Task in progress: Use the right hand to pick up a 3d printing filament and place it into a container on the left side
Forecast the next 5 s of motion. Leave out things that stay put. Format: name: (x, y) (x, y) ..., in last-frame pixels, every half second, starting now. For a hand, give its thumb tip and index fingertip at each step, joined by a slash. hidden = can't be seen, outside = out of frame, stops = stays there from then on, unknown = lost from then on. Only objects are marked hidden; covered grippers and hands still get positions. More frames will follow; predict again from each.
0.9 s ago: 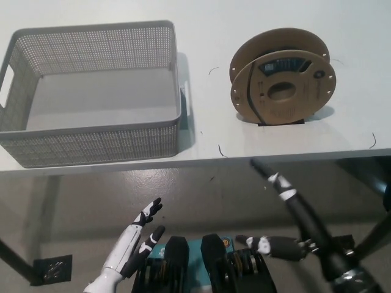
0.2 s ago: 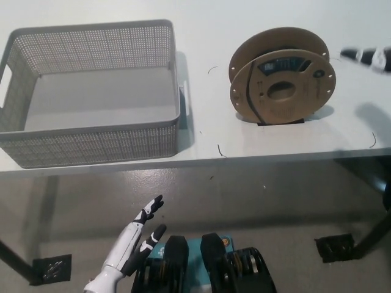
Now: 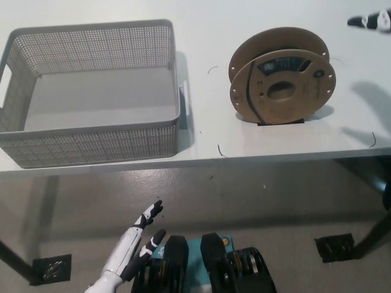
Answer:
brown cardboard filament spool: (283, 77) (283, 77) (283, 77) (283, 77) (285, 78) (284, 76) (281, 71) (277, 76) (266, 76) (244, 29) (170, 10)
left robot hand: (164, 231)/(161, 201) (163, 235)/(161, 206) (164, 236)/(161, 207) (166, 239)/(163, 209) (166, 240)/(165, 210) stops
right robot hand: (348, 22)/(390, 0) (330, 31)/(345, 0) (298, 38)/(290, 0) (279, 49)/(265, 6) (285, 73)/(266, 29) (279, 74)/(263, 31) (270, 56)/(274, 18) (285, 49)/(296, 40) (293, 53)/(285, 62) (281, 17)/(268, 29) (203, 0)/(196, 4)

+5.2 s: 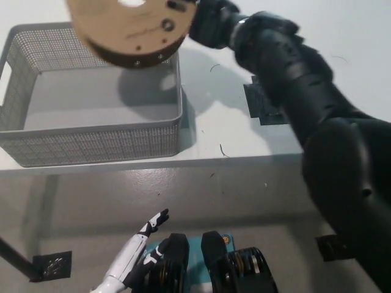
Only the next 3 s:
brown cardboard filament spool: (131, 11) (115, 60) (116, 89) (115, 92) stops
left robot hand: (169, 239)/(167, 209) (173, 237)/(173, 207) (175, 238)/(176, 206) (175, 238)/(176, 207) (174, 239)/(176, 208) (173, 241)/(175, 210) (171, 242)/(174, 212)
right robot hand: (160, 0)/(156, 0) (127, 9)/(140, 14) (141, 10)/(163, 0) (214, 2)/(247, 0) (255, 38)/(288, 18) (260, 156)/(296, 102) (243, 219)/(274, 157)

